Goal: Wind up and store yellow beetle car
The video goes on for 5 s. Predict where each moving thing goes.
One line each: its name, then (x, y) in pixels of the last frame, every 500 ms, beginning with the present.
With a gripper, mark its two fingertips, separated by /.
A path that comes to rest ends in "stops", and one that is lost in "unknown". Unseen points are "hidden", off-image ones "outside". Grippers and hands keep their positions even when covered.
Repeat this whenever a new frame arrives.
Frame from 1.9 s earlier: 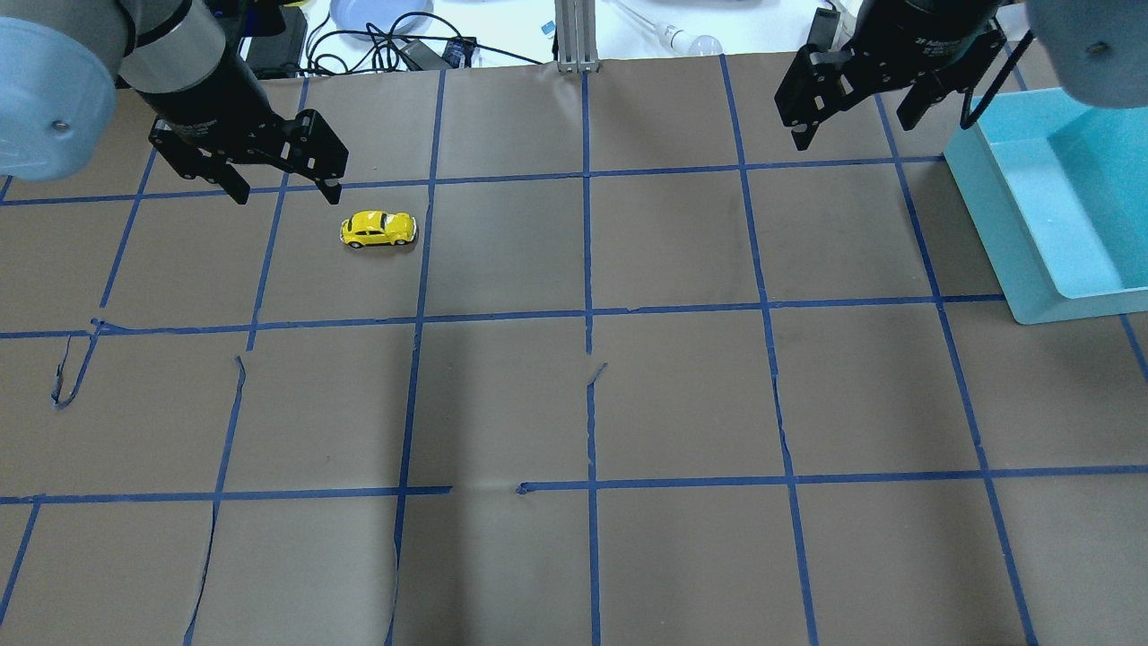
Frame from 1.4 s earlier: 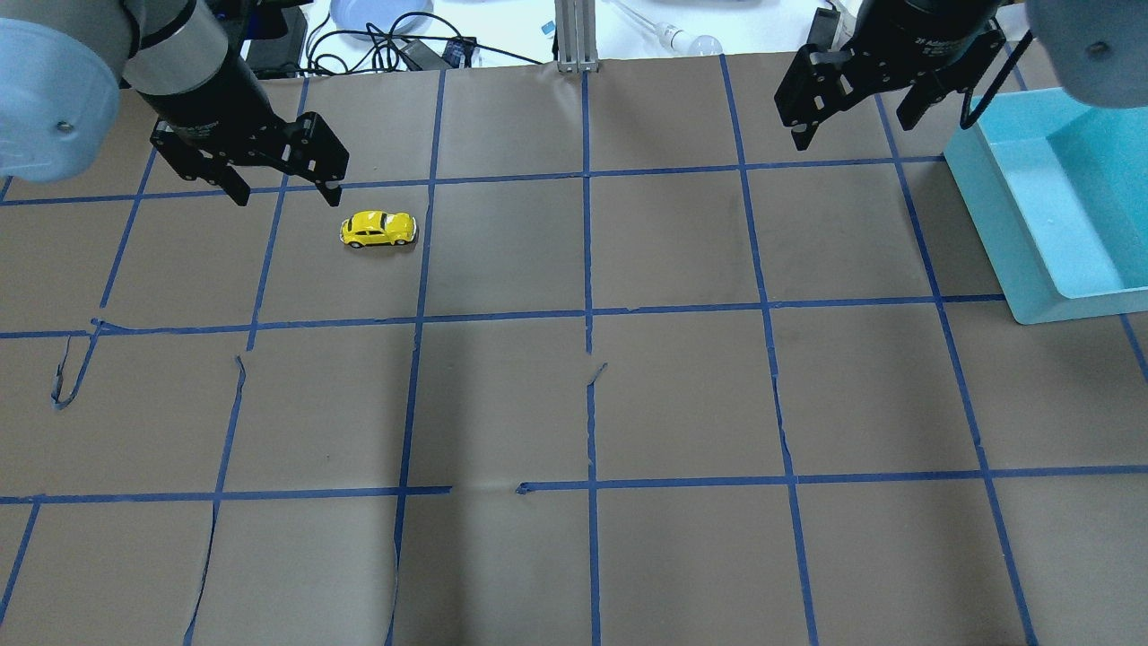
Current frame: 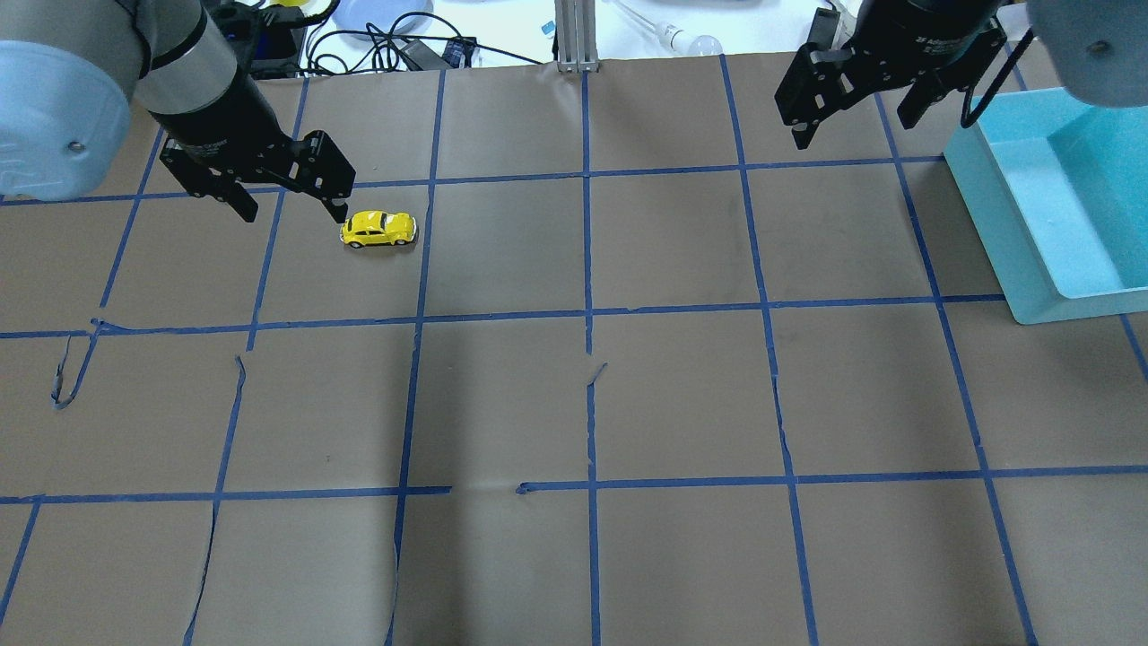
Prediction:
robot's left gripper: (258, 216)/(340, 215) (261, 221)/(342, 220) (263, 222)/(344, 221) (264, 223)/(345, 222) (264, 223)/(346, 222) (263, 222)/(345, 220) (266, 216)/(346, 197) (292, 212)/(343, 159) (336, 231)/(351, 174) (354, 238)/(360, 185) (364, 250)/(367, 200)

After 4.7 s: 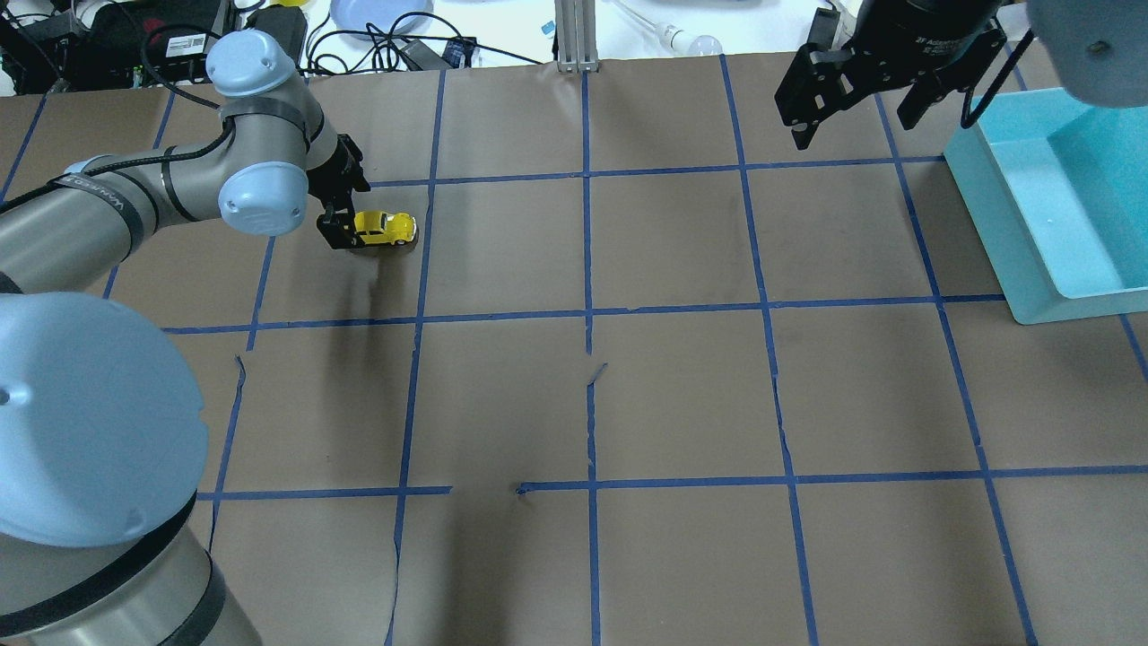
yellow beetle toy car: (378, 228) (378, 228) (378, 228) (384, 214) (416, 207) (438, 218) (421, 226) (382, 229) (343, 231) (301, 233) (286, 235)
robot's left gripper: (358, 242)/(363, 191) (368, 253)/(369, 205) (370, 251)/(370, 209) (369, 232)/(369, 208) (411, 215)/(409, 191) (436, 236)/(436, 212) (422, 242)/(424, 218) (389, 242)/(390, 218) (337, 244)/(339, 221) (291, 248)/(296, 224) (252, 249)/(259, 214)

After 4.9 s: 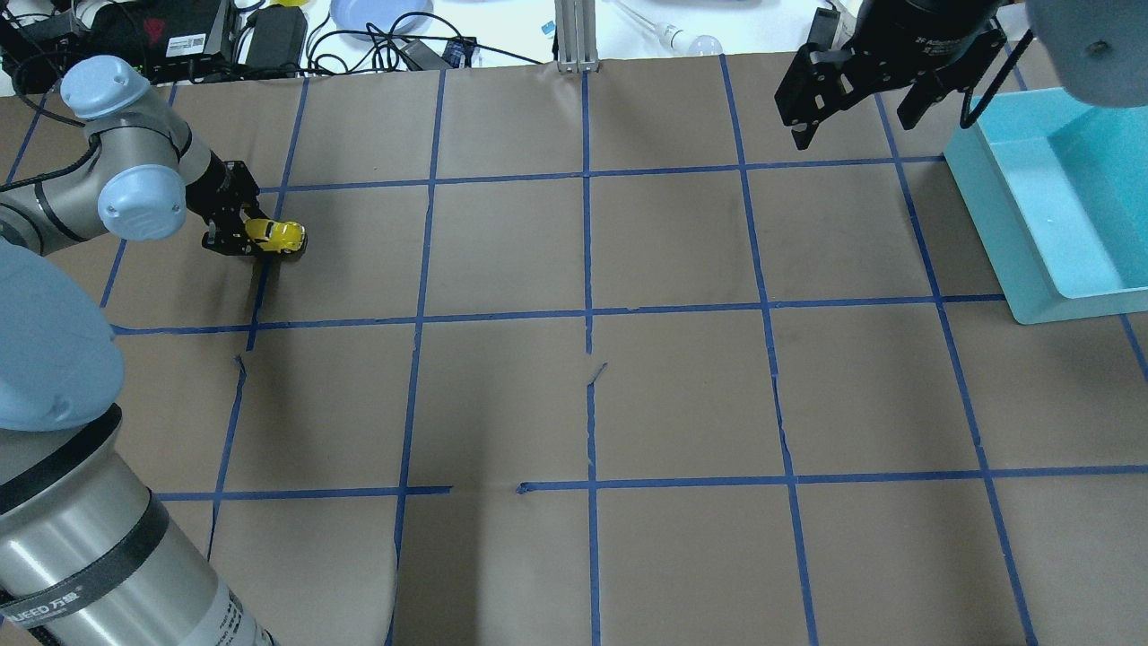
yellow beetle toy car: (267, 235) (381, 235) (669, 236) (916, 239) stops
robot's left gripper: (258, 250)/(264, 223) (238, 235)/(248, 184) (226, 198)/(258, 146) (186, 128)/(247, 79) (121, 80)/(211, 45) (212, 87)/(305, 65) (278, 127)/(368, 113) (269, 137)/(360, 135) (242, 157)/(333, 156) (240, 167)/(330, 169) (238, 164)/(328, 166)
robot's right gripper: (802, 141)/(899, 122) (802, 141)/(899, 122) (802, 141)/(899, 122) (802, 141)/(899, 123) (801, 150)/(895, 127) (840, 181)/(896, 129) (913, 195)/(908, 135) (930, 204)/(897, 153) (931, 231)/(896, 184) (935, 242)/(901, 197) (934, 250)/(903, 209)

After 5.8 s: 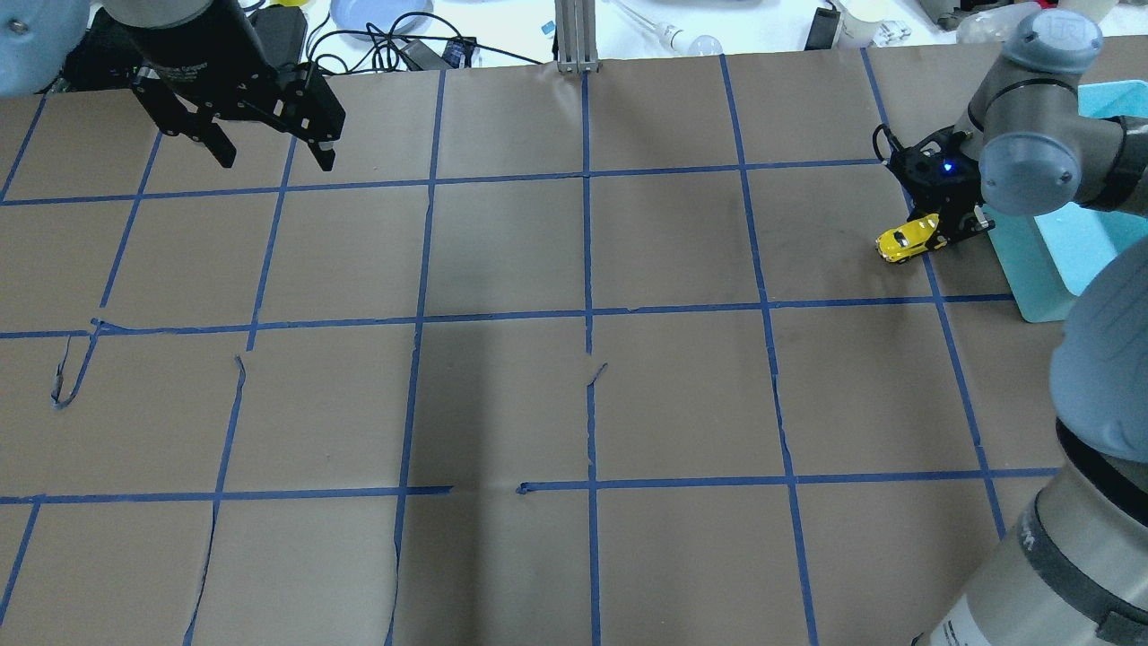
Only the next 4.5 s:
yellow beetle toy car: (915, 237) (951, 188) (1026, 162) (1085, 192) (1079, 213) (1071, 224) stops
robot's left gripper: (236, 162)/(326, 164) (236, 162)/(326, 163) (235, 162)/(326, 163) (224, 161)/(314, 161) (222, 161)/(313, 160) (220, 158)/(311, 158) stops
robot's right gripper: (932, 240)/(916, 219) (942, 191)/(929, 167) (1055, 162)/(1045, 136) (1112, 199)/(1102, 174) (1097, 218)/(1085, 195) (1106, 226)/(1089, 190) (1052, 200)/(1044, 140) (892, 163)/(921, 99) (774, 155)/(852, 116) (780, 153)/(878, 140)

